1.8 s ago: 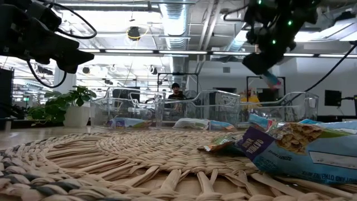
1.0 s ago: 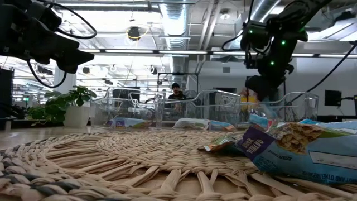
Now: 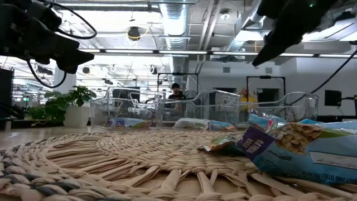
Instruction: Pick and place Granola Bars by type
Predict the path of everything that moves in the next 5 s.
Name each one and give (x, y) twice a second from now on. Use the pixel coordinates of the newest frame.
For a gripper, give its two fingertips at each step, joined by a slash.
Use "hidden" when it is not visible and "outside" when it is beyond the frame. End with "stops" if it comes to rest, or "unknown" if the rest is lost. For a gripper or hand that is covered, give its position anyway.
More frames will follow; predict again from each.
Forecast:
blue and orange granola bar: (312, 126) (312, 126) (312, 126) (312, 126) (300, 114) (268, 83) (236, 53) (213, 47) (204, 78) (200, 96) (201, 115)
robot's right gripper: (256, 61)/(253, 65) (306, 82)/(285, 89) outside/(329, 126) (356, 140)/(330, 135) (346, 142)/(336, 140) (280, 86)/(277, 87) (223, 34)/(225, 35) (208, 55)/(210, 56) (202, 84)/(204, 83) (204, 106)/(206, 106) (207, 109)/(210, 107)

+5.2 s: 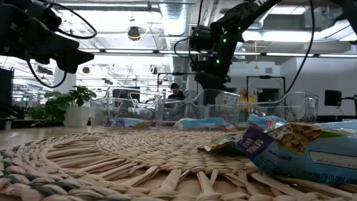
blue and orange granola bar: (284, 133) (284, 133) (284, 133) (284, 133) (284, 133) (284, 133) (284, 133) (243, 108) (191, 48) (172, 30) (185, 67)
robot's right gripper: (205, 105)/(209, 103) (192, 59)/(199, 61) (210, 50)/(212, 56) (276, 53)/(257, 63) (308, 103)/(280, 99) (302, 135)/(278, 128) (293, 137)/(279, 132) (267, 125)/(260, 122) (180, 46)/(181, 47) (173, 41)/(176, 42) (190, 75)/(193, 75)

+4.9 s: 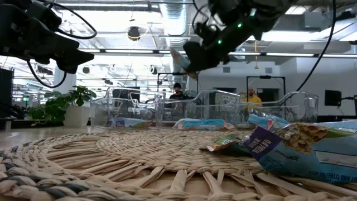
blue and orange granola bar: (184, 64) (193, 81) (197, 110) (198, 122) stops
blue and orange granola bar: (266, 146) (266, 146) (266, 146) (266, 146) (266, 146) (266, 146) (266, 146) (263, 146) (259, 145) (244, 137) (186, 96)
blue oatmeal raisin granola bar: (312, 153) (312, 153) (312, 153) (312, 153) (312, 153) (312, 153) (312, 153) (308, 154) (303, 155) (298, 156) (293, 157)
round woven placemat: (180, 159) (180, 159) (180, 159) (180, 159) (180, 159) (180, 159) (180, 159) (178, 159) (174, 159) (171, 159) (169, 159)
robot's right gripper: (186, 70)/(189, 70) (197, 87)/(200, 87) (204, 96)/(208, 96) (196, 92)/(204, 93) (180, 47)/(179, 53) (252, 19)/(227, 44) (306, 72)/(272, 89) (318, 129)/(277, 133) (308, 152)/(276, 149) (287, 142)/(269, 142) (230, 115)/(221, 117)

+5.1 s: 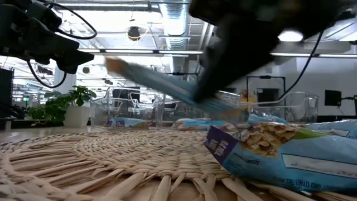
blue and orange granola bar: (174, 88) (170, 68) (179, 73) (196, 95) (202, 113) (201, 119) stops
blue oatmeal raisin granola bar: (292, 157) (292, 157) (292, 157) (292, 157) (292, 157) (292, 157) (292, 157) (292, 157) (292, 157) (292, 157) (278, 157)
robot's right gripper: (199, 98)/(194, 101) (150, 65)/(155, 66) (192, 72)/(196, 72) (206, 96)/(210, 95) (203, 95)/(211, 94) (175, 72)/(182, 75) (197, 19)/(186, 43) (335, 19)/(287, 59) (351, 76)/(356, 101) (344, 120)/outside (339, 143)/outside

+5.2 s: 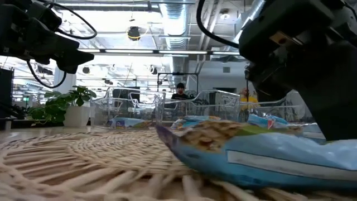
blue and purple granola bar: (328, 137) (287, 99) (190, 42) (164, 41) (159, 46) (154, 37) (147, 24) (144, 16) (144, 15) (144, 17) (147, 23)
blue oatmeal raisin granola bar: (268, 157) (248, 157) stops
robot's left gripper: (93, 59)/(79, 48) (93, 59)/(79, 49) (93, 59)/(79, 49) (93, 59)/(79, 49) (96, 30)/(83, 12) (103, 38)/(97, 21) (132, 30)/(130, 14) (146, 17)/outside (148, 15)/outside (148, 11)/(146, 1) (148, 11)/(148, 11)
robot's right gripper: (340, 147)/outside (283, 118)/(289, 123) (172, 32)/(174, 39) (157, 40)/(159, 44) (156, 42)/(158, 46) (151, 33)/(153, 36) (146, 17)/(147, 20) (145, 11)/(146, 14) (144, 6)/(145, 9) (144, 8)/(145, 10) (146, 15)/(147, 17)

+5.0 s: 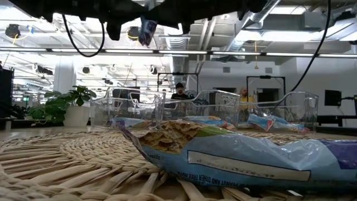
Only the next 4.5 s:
blue and purple granola bar: (147, 23) (138, 53) (129, 82) (123, 107) (126, 115) (128, 122) stops
robot's left gripper: (148, 11)/(148, 11) (138, 41)/(138, 41) (126, 62)/(126, 62) (128, 100)/(128, 100) (127, 100)/(131, 101) (135, 62)/(140, 59) (132, 28)/(132, 18) (128, 31)/(128, 20) (123, 39)/(123, 28) (122, 39)/(122, 28)
robot's right gripper: (146, 15)/(147, 17) (158, 38)/(164, 41) (159, 42)/(167, 46) (158, 41)/(166, 46) (159, 45)/(166, 49) (158, 39)/(161, 47) (199, 29)/(195, 49) (261, 42)/(250, 72) (319, 43)/(279, 85) (326, 107)/(283, 130)

